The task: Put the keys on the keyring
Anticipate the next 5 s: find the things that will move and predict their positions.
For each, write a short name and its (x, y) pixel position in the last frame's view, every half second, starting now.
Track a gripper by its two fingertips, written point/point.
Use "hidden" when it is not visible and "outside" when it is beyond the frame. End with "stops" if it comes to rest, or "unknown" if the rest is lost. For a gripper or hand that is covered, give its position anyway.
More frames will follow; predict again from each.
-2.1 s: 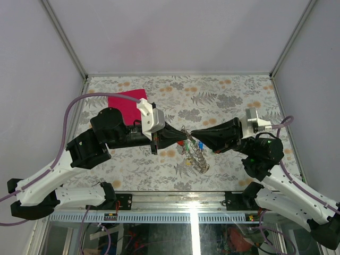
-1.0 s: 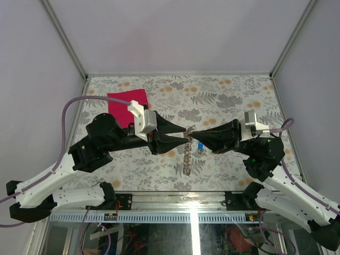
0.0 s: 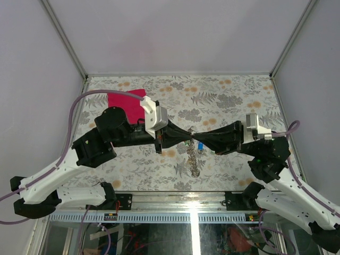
large metal keyring with tagged keys: (193, 152) (189, 157) (185, 162) (183, 164) (183, 165) (183, 165) (182, 165) (182, 165) (184, 166) (185, 167) (187, 170)
robot's left gripper: (192, 136)/(193, 136) (189, 146)/(189, 147) (188, 151)/(188, 151) (186, 153)/(186, 154) (185, 153)/(185, 154) (184, 154)/(184, 154) (184, 154)/(184, 154) (184, 154)/(184, 154) (184, 153)/(184, 154) (180, 151)/(180, 159) (186, 155)/(185, 166)
robot's right gripper: (193, 135)/(193, 135) (196, 143)/(196, 138) (189, 152)/(189, 145) (187, 153)/(187, 149) (185, 153)/(185, 153) (185, 154)/(185, 151) (184, 156)/(184, 152) (184, 157)/(183, 153) (183, 155)/(183, 155) (185, 155)/(185, 155) (188, 158)/(188, 158)

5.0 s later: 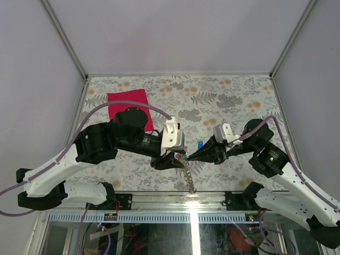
large metal keyring with tagged keys: (188, 171) (189, 172) (189, 171) (190, 168) (189, 163) (189, 161) (190, 160) (190, 160) (190, 163) (188, 166) (185, 167)
robot's left gripper: (186, 155)/(185, 166) (186, 158)/(185, 166) (186, 161)/(186, 162) (187, 157)/(187, 157) (187, 149)/(187, 151) (188, 144)/(188, 149) (190, 143)/(190, 151) (190, 147)/(190, 147) (188, 149)/(188, 149) (186, 155)/(186, 155) (185, 155)/(185, 156)
robot's right gripper: (188, 158)/(188, 158) (189, 159)/(189, 159) (190, 159)/(190, 159) (190, 155)/(190, 155) (190, 146)/(190, 146) (191, 145)/(191, 145) (191, 144)/(191, 144) (191, 144)/(191, 144) (193, 147)/(194, 142) (191, 153)/(191, 146) (189, 156)/(188, 149)

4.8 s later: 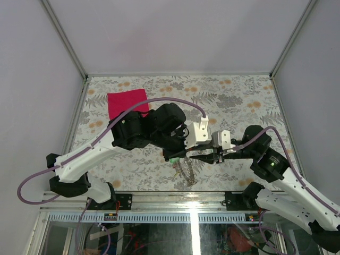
large metal keyring with tagged keys: (184, 167) (188, 166) (188, 166) (187, 166) (185, 167) (186, 168) (189, 171) (190, 172) (192, 171) (192, 166) (195, 162)
robot's left gripper: (185, 155)/(185, 155) (185, 156)/(185, 156) (184, 156)/(184, 157) (184, 154)/(184, 156) (182, 152)/(182, 158) (185, 150)/(185, 160) (189, 156)/(189, 164) (189, 160)/(189, 162) (189, 159)/(189, 159) (189, 153)/(189, 153) (193, 148)/(193, 149)
robot's right gripper: (190, 156)/(190, 150) (188, 155)/(188, 148) (185, 155)/(185, 151) (186, 154)/(186, 154) (188, 153)/(188, 153) (189, 156)/(189, 156) (190, 158)/(190, 158) (192, 158)/(192, 158) (192, 157)/(192, 157) (192, 149)/(192, 149) (194, 143)/(194, 143)

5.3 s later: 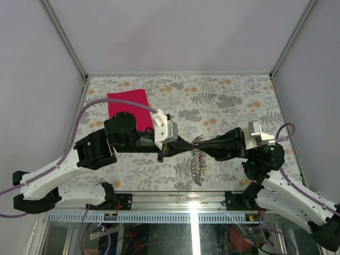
large metal keyring with tagged keys: (198, 160) (194, 159) (196, 160) (197, 160) (197, 160) (196, 160) (197, 160) (197, 160) (195, 159) (193, 161) (190, 164)
robot's left gripper: (194, 148)/(194, 148) (193, 143)/(194, 148) (194, 143)/(195, 152) (198, 146)/(198, 153) (198, 147)/(198, 152) (197, 146)/(198, 150) (197, 148)/(197, 148) (196, 147)/(196, 148) (191, 150)/(191, 150) (187, 154)/(187, 155) (188, 156)/(188, 156)
robot's right gripper: (195, 144)/(195, 144) (196, 144)/(196, 144) (196, 144)/(196, 144) (198, 144)/(198, 144) (197, 144)/(197, 144) (196, 144)/(196, 144) (197, 145)/(197, 145) (199, 145)/(199, 141) (195, 148)/(196, 141) (194, 152)/(194, 145) (191, 155)/(190, 149)

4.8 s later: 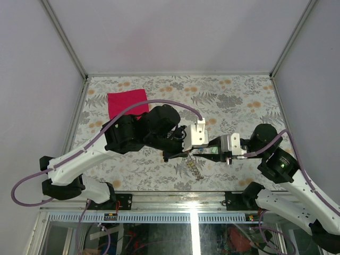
large metal keyring with tagged keys: (192, 163) (187, 164) (189, 165) (189, 166) (187, 162) (189, 147) (193, 135) (195, 134) (192, 129) (193, 129) (184, 122)
robot's left gripper: (188, 155)/(188, 155) (188, 155)/(188, 156) (188, 154)/(188, 155) (187, 151)/(187, 155) (181, 138)/(184, 147) (183, 126)/(191, 140) (186, 124)/(196, 139) (189, 126)/(198, 139) (193, 131)/(196, 134) (190, 130)/(192, 132) (181, 124)/(183, 125)
robot's right gripper: (193, 154)/(192, 148) (190, 154)/(189, 150) (190, 154)/(190, 154) (191, 153)/(191, 153) (190, 144)/(190, 144) (194, 127)/(194, 127) (198, 119)/(198, 119) (200, 117)/(200, 117) (200, 116)/(200, 116) (200, 118)/(202, 117) (205, 123)/(216, 117)

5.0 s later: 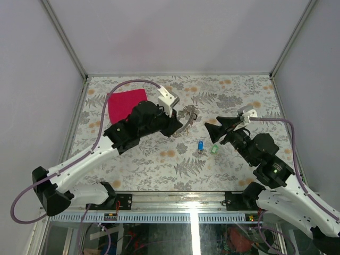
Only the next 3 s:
large metal keyring with tagged keys: (184, 121) (185, 121) (189, 116) (185, 108) (171, 104) (169, 105) (168, 106)
robot's left gripper: (181, 124)/(182, 125) (177, 117)/(178, 117) (184, 113)/(184, 113) (177, 104)/(178, 103) (161, 103)/(165, 99) (142, 98)/(154, 91) (122, 107)/(139, 101)
robot's right gripper: (205, 123)/(216, 117) (203, 128)/(221, 119) (204, 133)/(221, 126) (202, 134)/(220, 129) (203, 136)/(222, 133) (217, 130)/(237, 127) (225, 128)/(246, 125)

